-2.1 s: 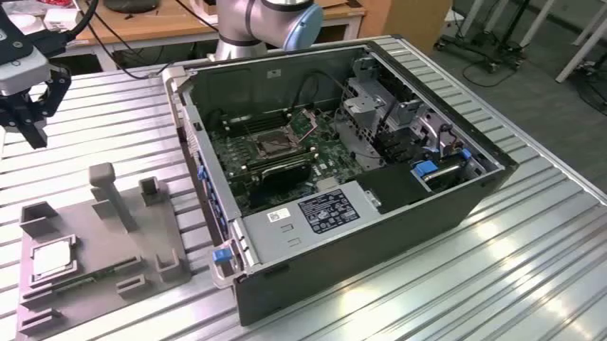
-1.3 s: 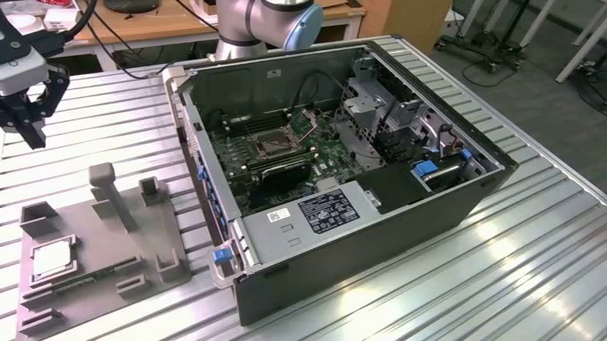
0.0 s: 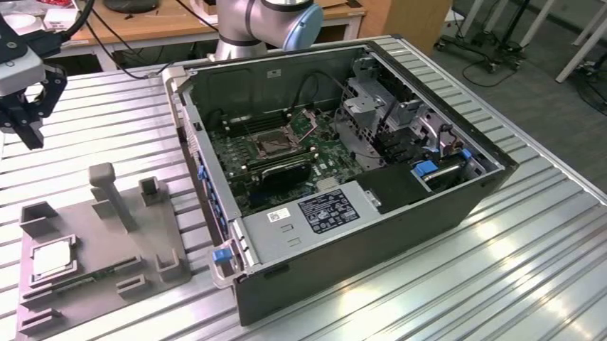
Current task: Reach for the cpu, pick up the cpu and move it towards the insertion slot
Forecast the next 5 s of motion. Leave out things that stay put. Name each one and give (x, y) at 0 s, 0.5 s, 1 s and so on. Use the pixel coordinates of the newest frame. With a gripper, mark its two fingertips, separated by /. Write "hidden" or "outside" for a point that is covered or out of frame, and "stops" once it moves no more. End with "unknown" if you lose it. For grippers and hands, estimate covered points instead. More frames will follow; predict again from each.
gripper: (145, 166)/(145, 166) (143, 166)/(143, 166) (141, 167)/(141, 167) (137, 171)/(137, 171) (131, 174)/(131, 174) (131, 174)/(130, 174) (130, 174)/(130, 174) (130, 174)/(130, 174) (130, 174)/(129, 174) (130, 175)/(129, 175) (134, 179)/(123, 180)

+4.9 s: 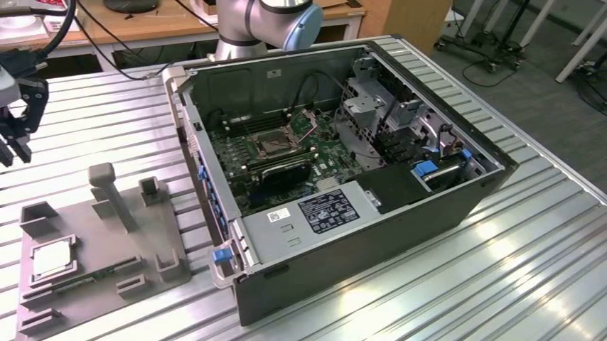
gripper: (133, 178)/(125, 179) (136, 182)/(111, 185) (137, 184)/(107, 188) (137, 184)/(107, 188) (137, 184)/(107, 188) (137, 185)/(107, 189) (144, 186)/(100, 192) (148, 188)/(95, 195) stops

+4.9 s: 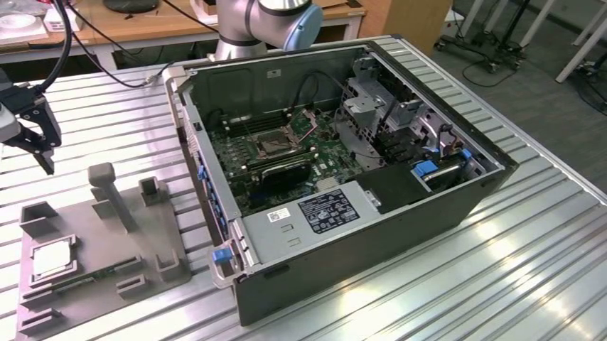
gripper: (148, 189)/(96, 197) (148, 189)/(96, 197) (149, 190)/(96, 197) (148, 195)/(95, 203) (148, 204)/(96, 212) (148, 216)/(95, 225) (148, 224)/(95, 233) (148, 228)/(97, 238) stops

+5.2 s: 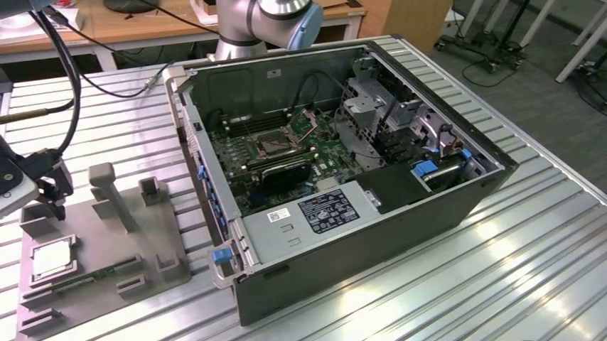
gripper: (149, 230)/(97, 239) (149, 230)/(97, 239) (150, 232)/(99, 241) (151, 235)/(101, 245) (152, 238)/(102, 248) (152, 239)/(102, 248) (152, 239)/(103, 248) (153, 241)/(104, 250) (154, 244)/(106, 254) (155, 248)/(107, 257) (155, 251)/(108, 261)

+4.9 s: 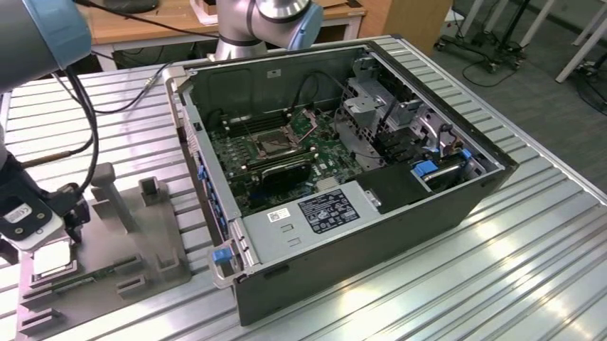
gripper: (155, 251)/(108, 260) (154, 253)/(107, 263) (154, 255)/(108, 265) (154, 257)/(109, 267) (155, 259)/(110, 269) (154, 260)/(111, 269) (153, 260)/(113, 269) (153, 261)/(113, 269) (153, 261)/(113, 269) (151, 262)/(116, 269) (148, 263)/(119, 268)

